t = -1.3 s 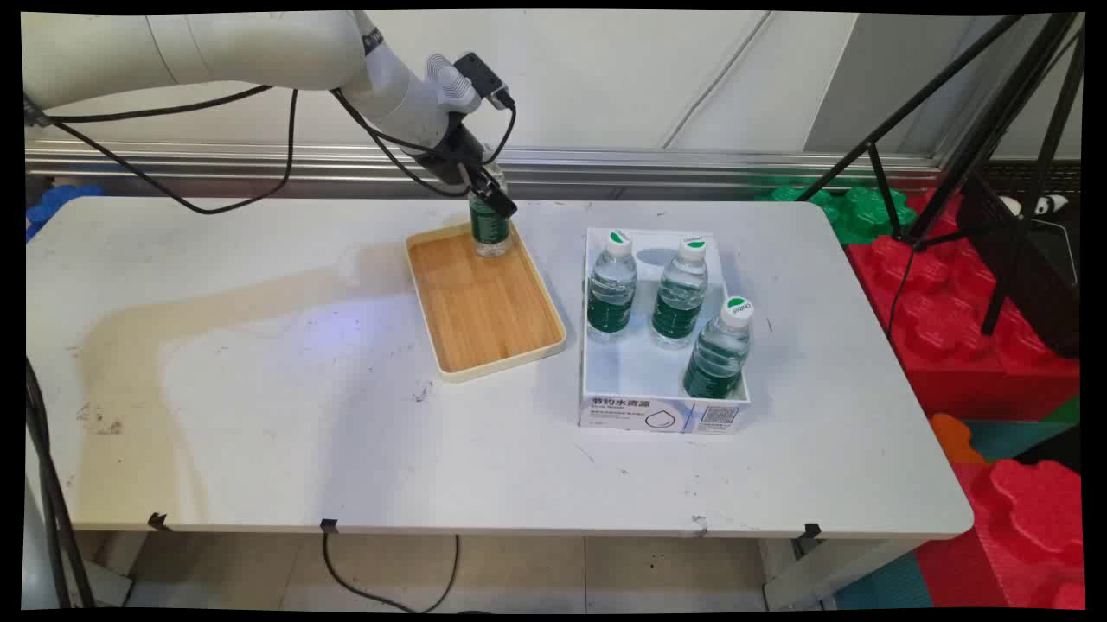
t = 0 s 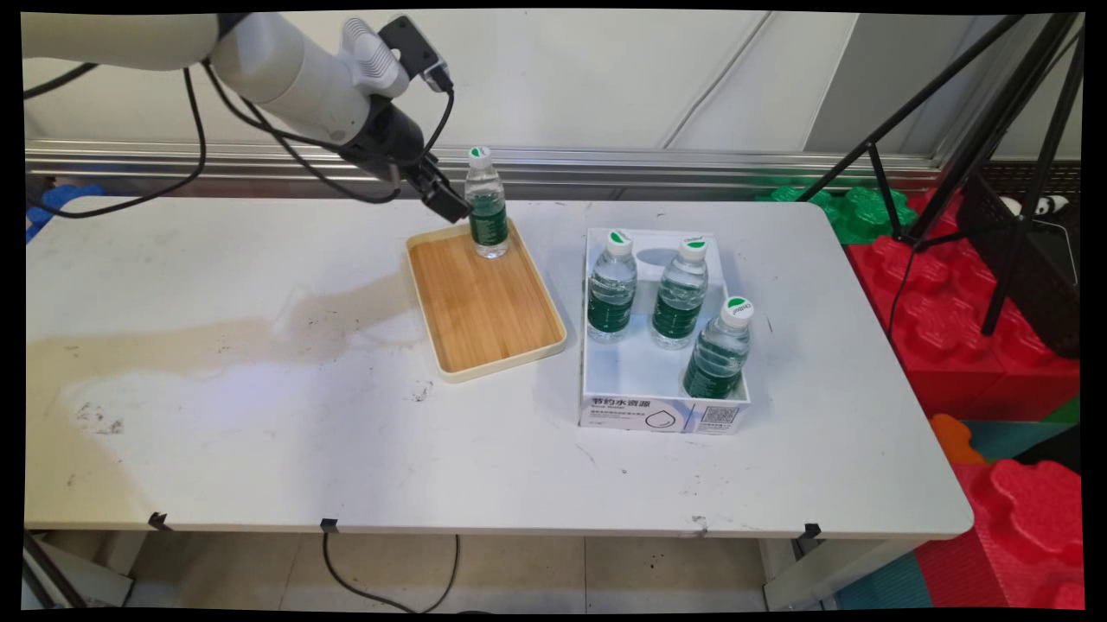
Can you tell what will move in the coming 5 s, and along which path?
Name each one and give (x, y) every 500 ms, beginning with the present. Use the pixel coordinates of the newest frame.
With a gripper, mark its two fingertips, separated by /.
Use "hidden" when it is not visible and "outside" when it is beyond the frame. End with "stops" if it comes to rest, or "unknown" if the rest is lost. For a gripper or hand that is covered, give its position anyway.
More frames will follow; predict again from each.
green-labeled water bottle: (611, 287) (611, 287) (611, 287) (611, 287) (611, 287) (611, 284) (611, 282) (611, 277) (609, 230) (568, 206) (516, 198)
black robot gripper: (458, 216)/(464, 199) (470, 246)/(482, 232) (497, 271)/(512, 259) (561, 283)/(572, 268) (617, 289)/(623, 270) (624, 288)/(627, 268) (630, 287)/(632, 266) (636, 284)/(636, 261) (634, 238)/(634, 216) (589, 214)/(590, 192) (535, 205)/(537, 183)

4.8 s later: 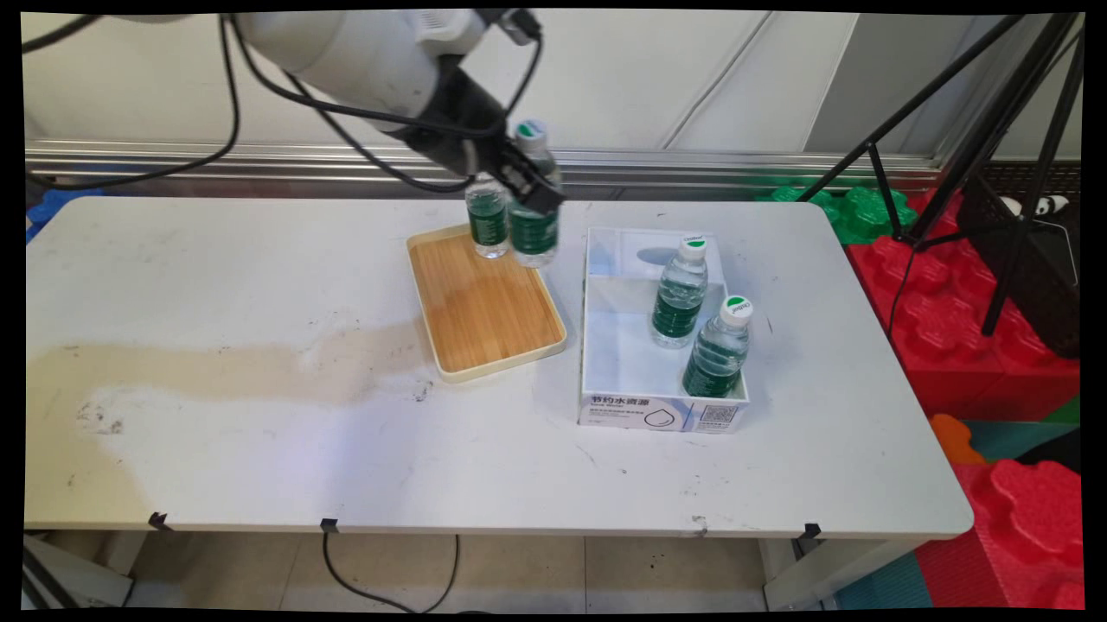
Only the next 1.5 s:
green-labeled water bottle: (534, 197) (488, 200) (498, 216) (512, 233)
black robot gripper: (553, 204)/(555, 181) (507, 207)/(510, 185) (517, 223)/(520, 201) (532, 240)/(533, 218)

